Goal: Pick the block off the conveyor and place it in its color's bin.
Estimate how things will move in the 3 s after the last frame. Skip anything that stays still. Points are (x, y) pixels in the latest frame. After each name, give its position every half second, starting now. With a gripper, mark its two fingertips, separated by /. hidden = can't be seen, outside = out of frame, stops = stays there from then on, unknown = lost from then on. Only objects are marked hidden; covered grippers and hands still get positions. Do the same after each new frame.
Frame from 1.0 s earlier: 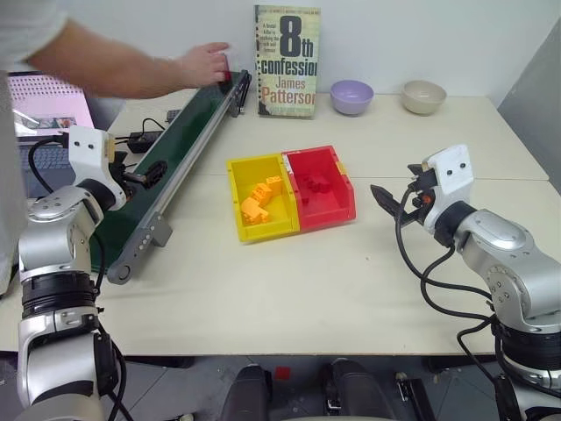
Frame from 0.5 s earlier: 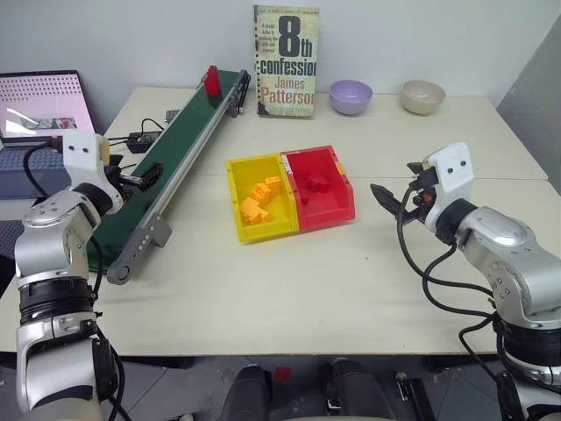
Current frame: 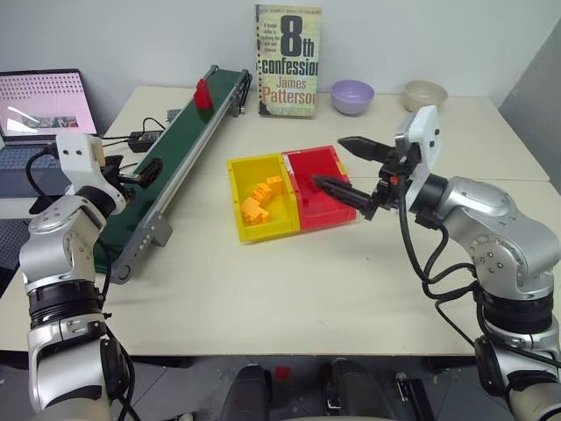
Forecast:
red toy block: (202, 95) (190, 111) (175, 131) (156, 154) (142, 177) (191, 140) (308, 170)
left gripper: (123, 156)/(160, 160) (112, 153)/(152, 158) (124, 162)/(160, 168) (128, 162)/(166, 168) (128, 167)/(154, 169) (182, 128)/(207, 135) (316, 145)/(332, 162)
right gripper: (312, 178)/(337, 140) (302, 193)/(323, 153) (298, 200)/(317, 157) (298, 205)/(317, 161) (302, 203)/(320, 160) (317, 198)/(343, 160) (346, 220)/(380, 191)

